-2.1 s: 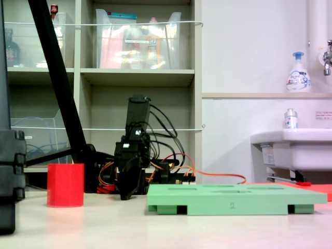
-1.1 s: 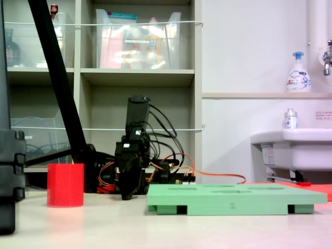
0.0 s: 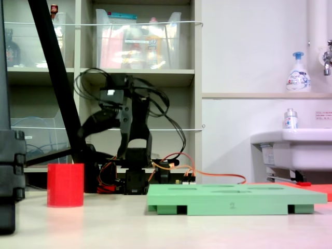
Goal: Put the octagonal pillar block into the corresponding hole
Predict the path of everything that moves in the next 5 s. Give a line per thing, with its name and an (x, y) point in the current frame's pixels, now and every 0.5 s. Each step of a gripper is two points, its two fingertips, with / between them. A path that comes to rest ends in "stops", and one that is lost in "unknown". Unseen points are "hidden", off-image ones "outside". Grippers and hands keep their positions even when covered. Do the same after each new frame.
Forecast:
red octagonal block: (65, 185) (65, 185) (65, 185) (66, 185) (67, 184) (80, 173) (125, 157) (184, 141) (236, 157) (256, 164) (256, 164)
gripper: (111, 162)/(124, 156) (101, 149)/(113, 148) (96, 159)/(102, 167) (96, 168)/(100, 181) (97, 177)/(99, 187) (99, 168)/(103, 175) (117, 145)/(139, 144) (153, 141)/(190, 139) (196, 157)/(235, 155) (221, 168)/(256, 163) (221, 168)/(256, 164)

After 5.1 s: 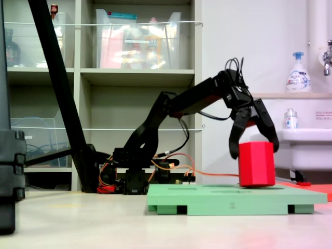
red octagonal block: (256, 164) (259, 164) (263, 165) (268, 166) (267, 166) (264, 166) (263, 167) (264, 173) (265, 183) stops
gripper: (221, 168)/(256, 164) (224, 167)/(259, 162) (228, 168)/(262, 163) (233, 177)/(267, 172) (232, 174)/(266, 169) (230, 169)/(263, 164) (226, 169)/(261, 165) (225, 179)/(261, 175) (225, 192)/(263, 188) (209, 160)/(260, 153) (162, 94)/(202, 62)

